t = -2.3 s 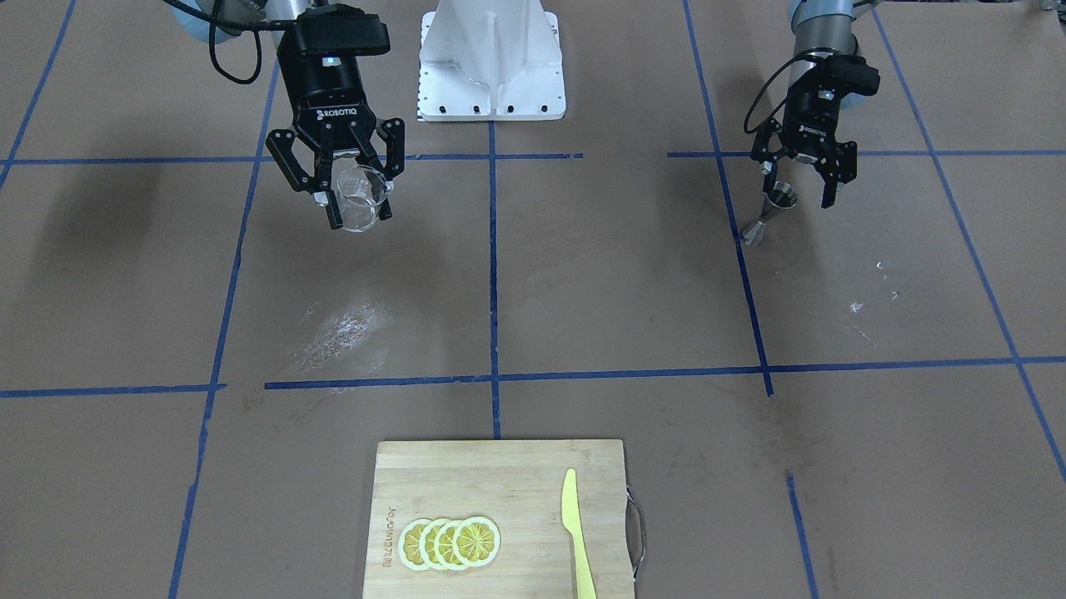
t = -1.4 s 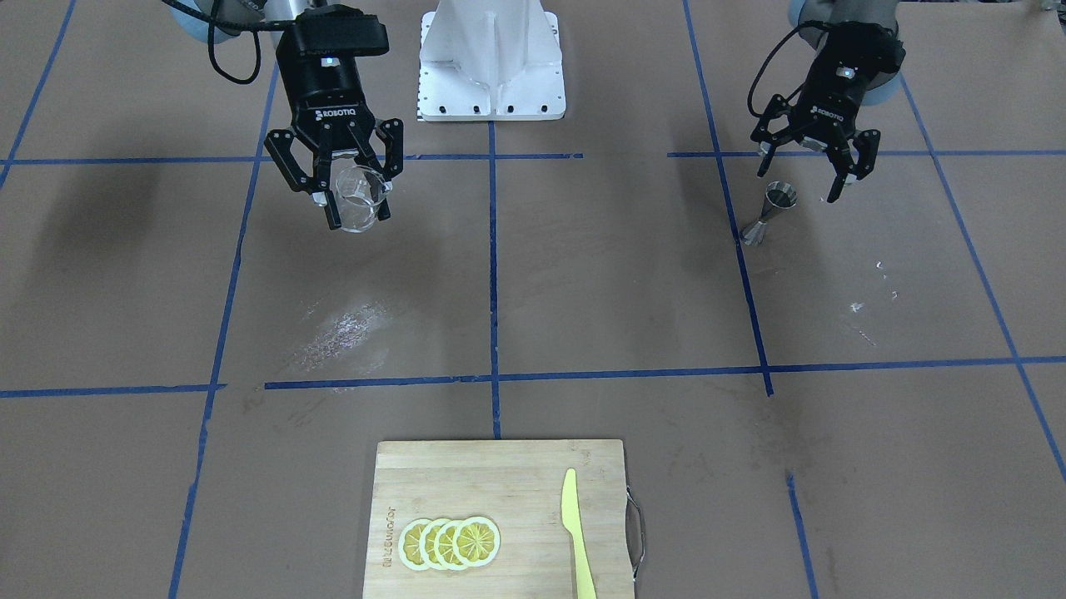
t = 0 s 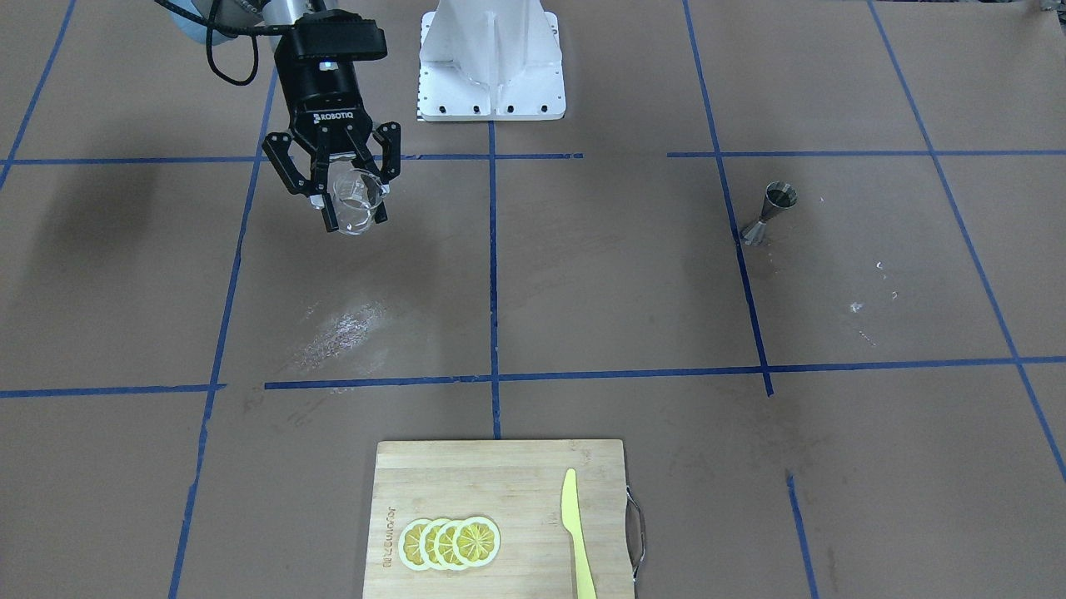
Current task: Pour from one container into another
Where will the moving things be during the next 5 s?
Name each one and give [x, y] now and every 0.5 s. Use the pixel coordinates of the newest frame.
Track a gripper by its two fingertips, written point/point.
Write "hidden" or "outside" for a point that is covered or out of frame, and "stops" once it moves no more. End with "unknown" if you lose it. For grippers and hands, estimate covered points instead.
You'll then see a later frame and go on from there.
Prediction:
clear glass cup: [353, 198] [353, 197] [353, 195] [349, 191] [316, 189] [278, 188] [257, 194] [252, 206] [245, 222] [238, 233] [230, 243]
robot's right gripper: [377, 225]/[335, 233] [377, 224]/[335, 232] [378, 223]/[335, 231] [376, 219]/[332, 227] [325, 214]/[281, 221] [292, 218]/[249, 224] [284, 215]/[245, 219] [275, 230]/[238, 231] [264, 247]/[228, 246] [257, 258]/[222, 257] [249, 269]/[215, 269]

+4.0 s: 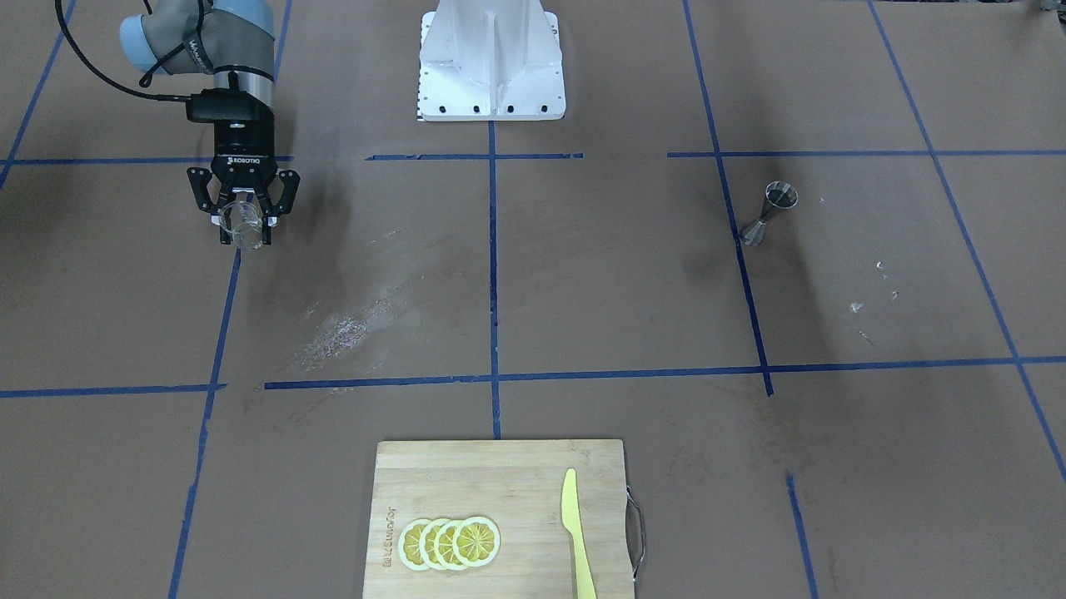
clear glass cup: [245, 223] [237, 233] [230, 244] [223, 253] stops
robot's right gripper: [264, 248]/[228, 247] [257, 259]/[222, 258] [248, 270]/[215, 269] [241, 276]/[208, 275] [240, 277]/[207, 277] [253, 272]/[202, 271] [262, 267]/[201, 267] [259, 264]/[198, 264] [244, 261]/[179, 260] [231, 253]/[160, 253] [186, 282]/[108, 286]

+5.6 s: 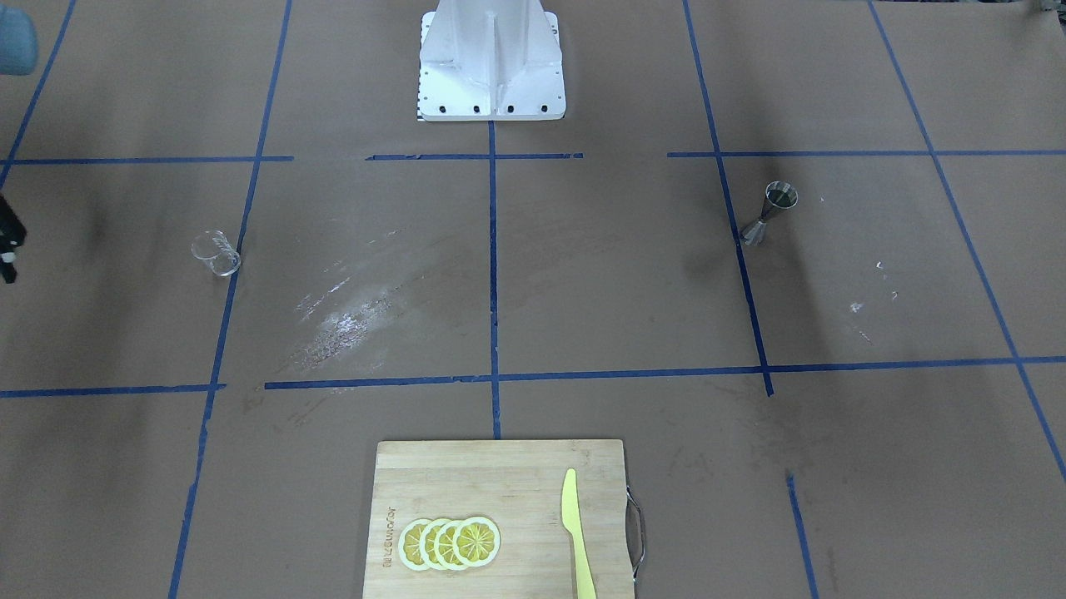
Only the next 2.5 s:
robot's right gripper: [10, 282]/outside outside outside stops

